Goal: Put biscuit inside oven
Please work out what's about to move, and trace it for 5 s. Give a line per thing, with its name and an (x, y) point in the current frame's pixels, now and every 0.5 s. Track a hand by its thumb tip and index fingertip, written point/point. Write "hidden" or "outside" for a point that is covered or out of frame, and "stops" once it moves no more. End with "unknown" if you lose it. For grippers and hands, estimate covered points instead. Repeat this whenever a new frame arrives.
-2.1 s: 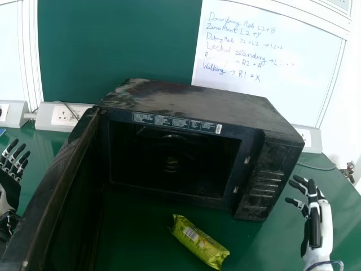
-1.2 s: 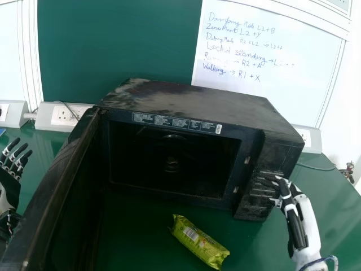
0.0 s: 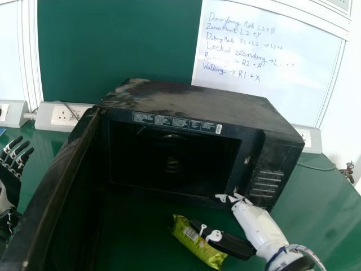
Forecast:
green biscuit packet: (200, 241) (200, 241) (200, 241) (200, 241) (200, 241) (200, 241) (197, 241) (194, 242) stops
left robot hand: (0, 144)/(22, 137) (0, 142)/(21, 135) (0, 139)/(22, 132) (0, 136)/(23, 129) (0, 133)/(23, 127) (0, 132)/(23, 125) (0, 131)/(22, 124) (0, 130)/(22, 124) stops
right robot hand: (191, 222)/(208, 197) (178, 233)/(200, 203) (181, 247)/(201, 214) (183, 258)/(204, 222) (183, 258)/(209, 223) (184, 260)/(209, 229) (184, 264)/(204, 236) (183, 264)/(203, 238) (183, 263)/(202, 239) (184, 261)/(201, 239) (183, 259)/(199, 237)

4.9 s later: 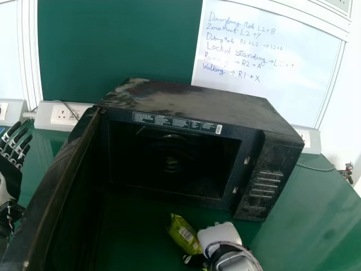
green biscuit packet: (192, 242) (193, 241) (194, 241) (195, 240) (199, 239) (196, 240) (190, 241) (189, 239) (188, 227) (187, 215) (187, 202)
right robot hand: (183, 259)/(199, 238) (184, 256)/(199, 235) (184, 254)/(199, 233) (184, 250)/(199, 230) (185, 244)/(201, 228) (183, 244)/(200, 228) (177, 245)/(195, 228) (176, 244)/(195, 227) (175, 230)/(194, 215) (174, 216)/(194, 202) (173, 203)/(193, 190)

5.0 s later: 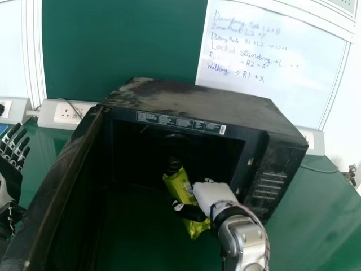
green biscuit packet: (187, 202) (182, 190) (178, 179) (176, 172) (176, 168) (175, 165) (175, 159) (176, 150) (178, 148) (180, 147) (178, 150)
right robot hand: (173, 203)/(193, 190) (168, 192)/(188, 178) (165, 181)/(184, 168) (165, 173)/(183, 160) (164, 170)/(183, 158) (164, 166)/(182, 155) (166, 159)/(183, 148) (165, 150)/(183, 139) (167, 147)/(184, 137) stops

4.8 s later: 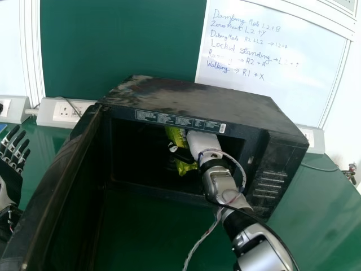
green biscuit packet: (180, 147) (173, 155) (166, 163) stops
right robot hand: (169, 145)/(187, 137) (164, 148)/(184, 138) (160, 151)/(182, 139) (154, 156)/(179, 143) (157, 157)/(180, 144) (159, 158)/(181, 146) (161, 161)/(182, 149) (162, 164)/(183, 151) (165, 167)/(184, 154) (170, 171)/(188, 156) (176, 177)/(194, 162)

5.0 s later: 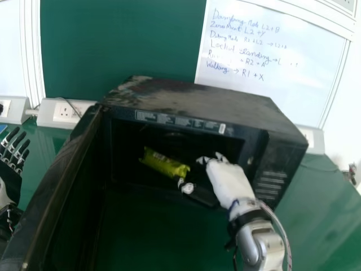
black microwave door: (61, 204) (61, 204) (61, 204) (61, 204) (61, 204) (61, 204) (61, 204) (61, 204) (61, 204) (65, 205) (72, 207)
left robot hand: (0, 134)/(19, 128) (0, 134)/(19, 127) (0, 133)/(20, 127) (0, 133)/(22, 128) (0, 131)/(26, 129) (0, 129)/(30, 128) (0, 128)/(32, 129) (2, 128)/(38, 132) (13, 131)/(51, 137) (25, 137)/(64, 143) (31, 140)/(72, 146)
right robot hand: (176, 177)/(194, 162) (187, 176)/(202, 164) (198, 174)/(210, 164) (219, 168)/(225, 161) (241, 165)/(239, 162) (260, 167)/(255, 166) (275, 171)/(267, 170) (282, 173)/(273, 171) (285, 174)/(276, 171) stops

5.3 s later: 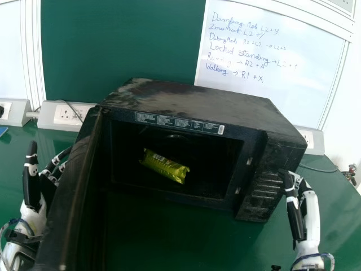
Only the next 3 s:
black microwave door: (78, 208) (116, 209) (159, 189) (174, 173) (176, 165) (180, 165) (180, 165)
left robot hand: (33, 142)/(76, 146) (44, 142)/(84, 149) (58, 137)/(100, 146) (71, 132)/(111, 141) (77, 125)/(115, 136) (83, 123)/(119, 135) (85, 119)/(121, 130)

